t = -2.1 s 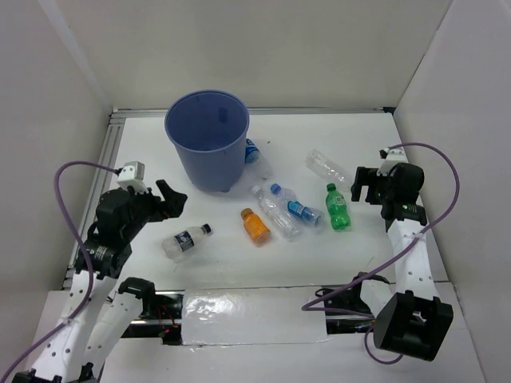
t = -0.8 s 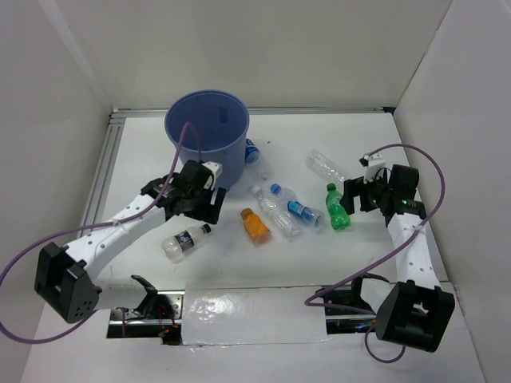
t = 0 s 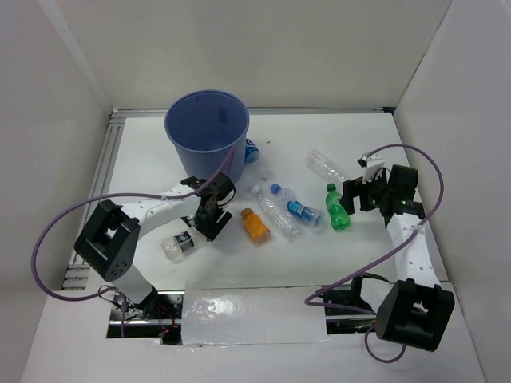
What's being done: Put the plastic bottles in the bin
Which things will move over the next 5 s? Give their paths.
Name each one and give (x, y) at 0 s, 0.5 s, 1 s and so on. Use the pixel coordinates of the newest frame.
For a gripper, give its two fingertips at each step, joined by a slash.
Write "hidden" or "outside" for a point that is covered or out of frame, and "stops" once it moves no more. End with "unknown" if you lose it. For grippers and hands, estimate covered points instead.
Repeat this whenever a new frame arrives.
clear bottle with black label: (185, 241) (184, 248) (216, 221) (240, 132) (204, 108) (208, 148) hidden hidden hidden hidden hidden
clear unlabelled bottle: (328, 168) (328, 168) (328, 168) (328, 168) (328, 168) (329, 168) (329, 162) (321, 145) (225, 80) (206, 117) (203, 150)
robot's left gripper: (191, 226)/(209, 239) (191, 231)/(203, 241) (232, 206)/(244, 219) (233, 96)/(252, 104) (191, 82)/(210, 81) (195, 97)/(226, 100) (227, 201)/(251, 211) (234, 229)/(258, 229) (239, 233)/(261, 231) (242, 236)/(264, 235) (253, 231)/(274, 228)
robot's right gripper: (341, 201)/(364, 192) (340, 200)/(362, 191) (347, 196)/(347, 196) (338, 200)/(352, 192) (338, 196)/(356, 188) (333, 174)/(351, 166) (319, 171)/(333, 162) (313, 155)/(322, 147) (217, 86)/(223, 64) (195, 114)/(205, 92) (272, 117)/(289, 98)

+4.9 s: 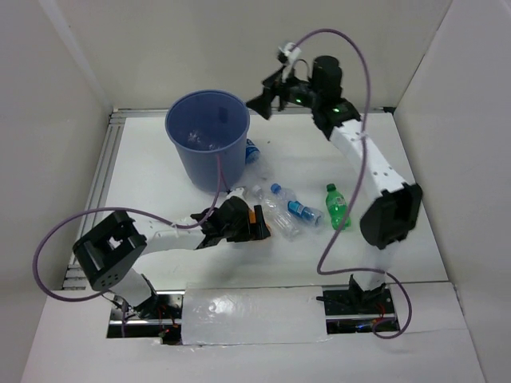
orange bottle: (256, 225) (261, 221) (261, 220) (259, 219) (268, 204) (228, 100) (205, 114) hidden (216, 148) stops
green bottle: (337, 208) (337, 208) (337, 208) (337, 208) (337, 208) (337, 208) (337, 208) (341, 205) (296, 120) (227, 116) (222, 134)
robot's left gripper: (247, 235)/(269, 233) (258, 234)/(278, 227) (257, 233)/(276, 220) (255, 232)/(272, 219) (256, 235)/(273, 229) (237, 124)/(257, 121) (190, 118)/(214, 109) (225, 132)/(255, 135) (230, 240)/(253, 240) (244, 236)/(266, 233) (267, 223)/(288, 213)
robot's right gripper: (246, 104)/(261, 84) (294, 180)/(310, 163) (304, 193)/(321, 177) (313, 197)/(331, 184) (323, 195)/(342, 186) (326, 202)/(344, 201) (330, 199)/(352, 199) (328, 202)/(343, 202) (292, 116)/(304, 106) (200, 101)/(209, 84) (262, 94)/(281, 80)

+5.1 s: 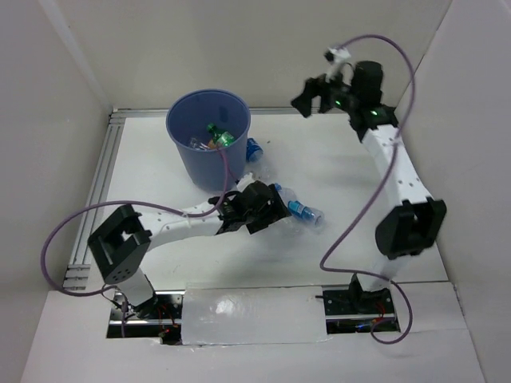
slim clear bottle with white cap: (277, 214) (276, 214) (270, 203) (235, 132) (207, 97) (224, 144) stops
blue-label bottle with blue cap: (298, 207) (299, 207) (299, 207) (298, 207) (298, 207) (297, 203) (291, 166) (258, 74) (199, 114) (186, 129) (186, 128)
robot's left gripper: (268, 224)/(289, 213) (270, 226)/(292, 215) (273, 228)/(288, 222) (264, 189)/(283, 191) (198, 116)/(217, 109) (189, 116)/(218, 108) (209, 200)/(235, 203) (221, 230)/(245, 233) (222, 235)/(245, 239) (219, 237)/(243, 240) (218, 239)/(242, 242)
robot's right gripper: (291, 103)/(313, 92) (329, 179)/(350, 173) (326, 184)/(346, 178) (322, 194)/(333, 188) (304, 199)/(321, 190) (290, 215)/(307, 206) (298, 185)/(301, 183) (255, 79)/(258, 74) (214, 112)/(228, 94) (270, 88)/(276, 84) (260, 138)/(275, 128)

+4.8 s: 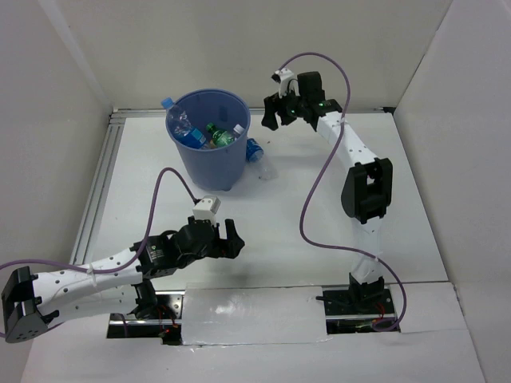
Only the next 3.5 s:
blue-label bottle with blue cap: (186, 128) (186, 128) (193, 130) (205, 133) stops
blue-label bottle with white cap: (258, 156) (256, 157) (262, 145) (272, 111) (234, 97) (207, 125) (207, 139) (208, 139)
robot's left gripper: (219, 238)/(243, 242) (217, 241)/(241, 243) (216, 241)/(240, 243) (217, 240)/(241, 242) (217, 239)/(241, 240) (216, 238)/(240, 240) (229, 223)/(254, 230) unknown
robot's right gripper: (261, 124)/(277, 114) (255, 157)/(269, 147) (258, 174)/(267, 168) (276, 125)/(287, 119) (225, 101)/(234, 90) (217, 110)/(233, 91) (315, 117)/(342, 110) unknown

